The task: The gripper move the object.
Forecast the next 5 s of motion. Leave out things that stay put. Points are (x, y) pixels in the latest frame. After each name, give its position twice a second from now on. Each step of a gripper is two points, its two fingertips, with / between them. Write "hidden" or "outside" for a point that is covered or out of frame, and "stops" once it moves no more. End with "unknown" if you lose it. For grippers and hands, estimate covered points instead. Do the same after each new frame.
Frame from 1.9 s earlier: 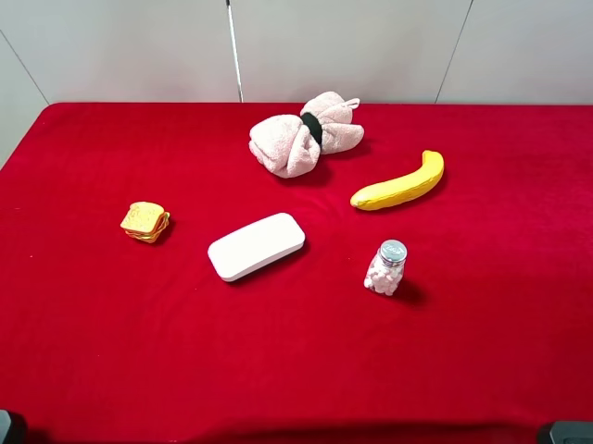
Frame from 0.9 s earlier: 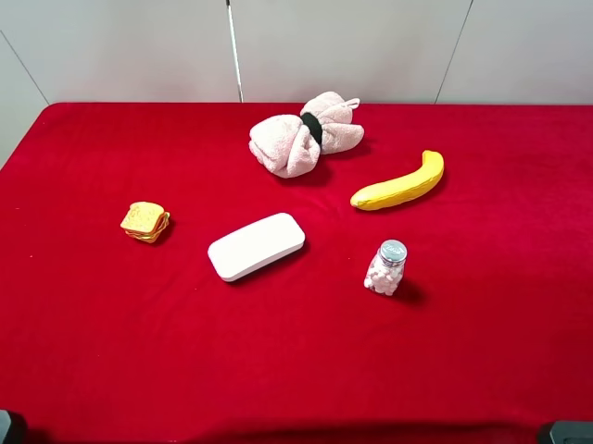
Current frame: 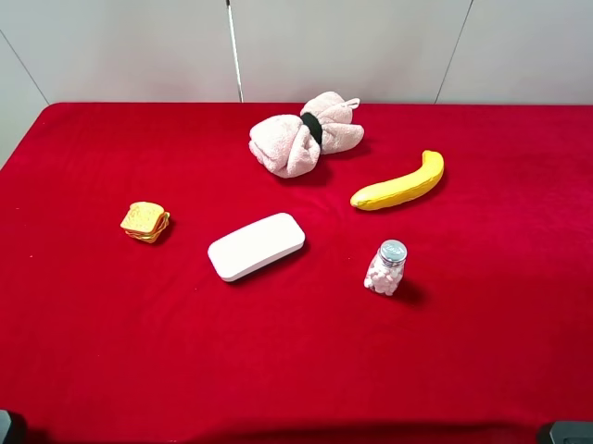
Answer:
black robot gripper: outside outside outside outside outside (546, 92)/(556, 87) (452, 72)/(464, 63) (373, 61)/(381, 47) (326, 70)/(331, 53) (316, 96)/(319, 78) (298, 112)/(301, 95)

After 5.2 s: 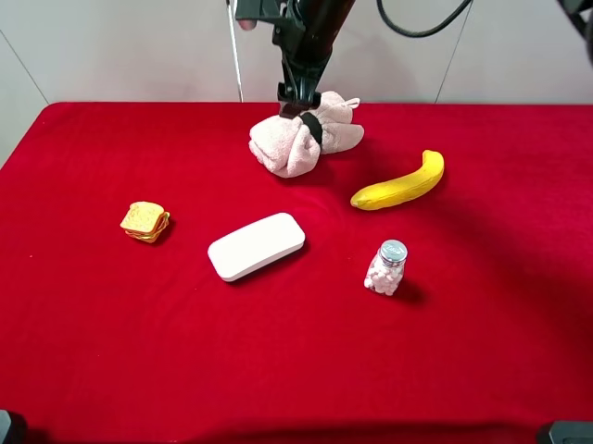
pink towel with black band: (306, 135) (306, 135) (304, 134) (302, 133) (301, 133) (302, 133) (301, 131) (301, 131) (303, 134) (310, 108) (327, 81)
black robot gripper: (288, 117)/(291, 99) (284, 153)/(286, 128) (273, 171)/(277, 143) (271, 175)/(274, 147) (272, 175)/(273, 149) (277, 170)/(273, 153) (281, 168)/(273, 157) (282, 168)/(273, 157) (284, 169)/(275, 160) (291, 142)/(280, 133) (304, 111)/(291, 105)

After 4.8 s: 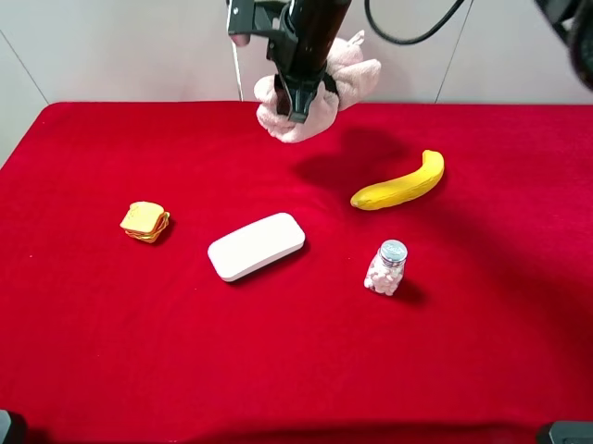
pink towel with black band: (317, 89) (347, 73) (391, 67) (481, 84) (545, 130) (542, 173) (527, 201) (521, 219) (516, 238) (514, 246) (513, 247)
black robot gripper: (296, 122)/(284, 114) (322, 99)/(307, 97) (363, 88)/(346, 92) (449, 106)/(422, 107) (519, 146)/(486, 142) (510, 191)/(487, 177) (488, 225)/(473, 202) (478, 244)/(467, 219) (471, 263)/(462, 236) (467, 270)/(460, 243) (464, 269)/(455, 246)

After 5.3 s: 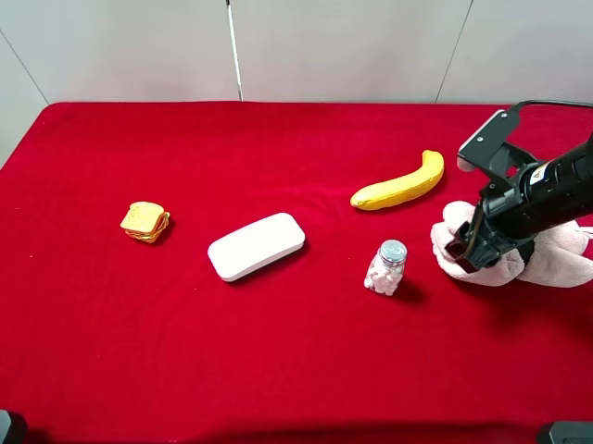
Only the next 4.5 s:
black robot gripper: (462, 268)/(450, 248) (452, 262)/(441, 248) (448, 249)/(440, 237) (469, 223)/(468, 212) (512, 215)/(520, 205) (548, 228)/(554, 218) outside outside outside outside

